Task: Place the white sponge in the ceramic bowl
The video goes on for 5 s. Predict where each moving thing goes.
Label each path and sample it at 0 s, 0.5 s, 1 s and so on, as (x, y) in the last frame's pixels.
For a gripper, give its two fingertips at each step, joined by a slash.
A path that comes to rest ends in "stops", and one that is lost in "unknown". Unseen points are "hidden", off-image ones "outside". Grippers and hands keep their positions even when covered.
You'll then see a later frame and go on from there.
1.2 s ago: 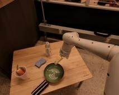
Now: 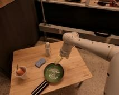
robot's right gripper: (56, 64)/(65, 59) (56, 64)/(65, 59) (56, 64)/(66, 59) (53, 59)/(65, 58) (50, 57)/(63, 56) (44, 54)/(57, 52) (38, 54)/(51, 52) (36, 57)/(48, 55) (34, 58)/(46, 56) (35, 60)/(47, 59) (35, 63)/(47, 61)

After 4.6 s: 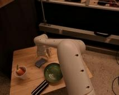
blue-gray sponge: (41, 63) (41, 63) (41, 63) (41, 63) (41, 63) (41, 63) (41, 62) (43, 61) (46, 58) (51, 56) (53, 68)
robot's right gripper: (36, 61)/(47, 59) (35, 63)/(47, 61) (35, 63)/(47, 62) (35, 64)/(46, 63) (35, 65)/(47, 63) (37, 65)/(45, 64) (39, 65)/(44, 64) (39, 64)/(44, 64) (42, 60)/(47, 59) (49, 57)/(54, 56) (50, 70)/(59, 66)

